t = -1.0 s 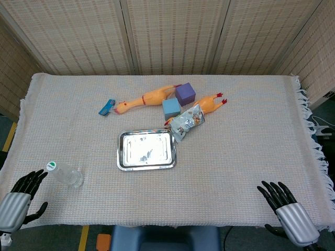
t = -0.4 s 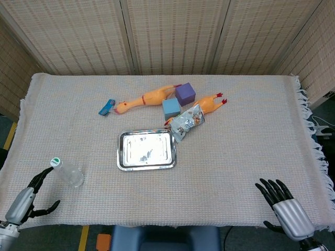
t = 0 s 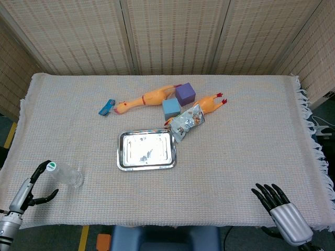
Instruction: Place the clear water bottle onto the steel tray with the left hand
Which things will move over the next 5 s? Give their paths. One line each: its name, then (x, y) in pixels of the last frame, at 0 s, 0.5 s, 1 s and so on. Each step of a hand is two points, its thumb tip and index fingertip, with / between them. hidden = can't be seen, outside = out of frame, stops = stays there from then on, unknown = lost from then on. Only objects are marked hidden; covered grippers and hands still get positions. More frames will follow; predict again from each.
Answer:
clear water bottle: (67, 175) (67, 175) (70, 173) (69, 175) (74, 171) (83, 179) (101, 184) (74, 166) (91, 179) (93, 169) (121, 156)
left robot hand: (58, 189)/(51, 161) (68, 187)/(62, 160) (76, 184)/(70, 157) (76, 181)/(74, 165) (82, 178)/(84, 163) (91, 186)/(93, 173) (108, 191)/(112, 176) (82, 173)/(81, 157) (99, 186)/(101, 169) (100, 176)/(102, 160) (127, 163)/(128, 148)

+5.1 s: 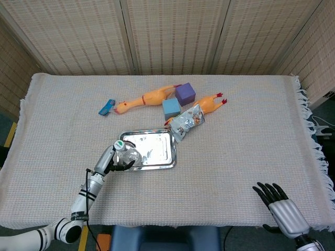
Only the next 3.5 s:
clear water bottle: (128, 154) (139, 152) (140, 152) (139, 154) (138, 154) stops
left robot hand: (135, 161)/(136, 146) (144, 157)/(144, 134) (146, 159)/(145, 133) (144, 163)/(143, 135) (142, 165)/(142, 136) (128, 164)/(127, 136) (101, 172)/(101, 144) (72, 183)/(71, 155)

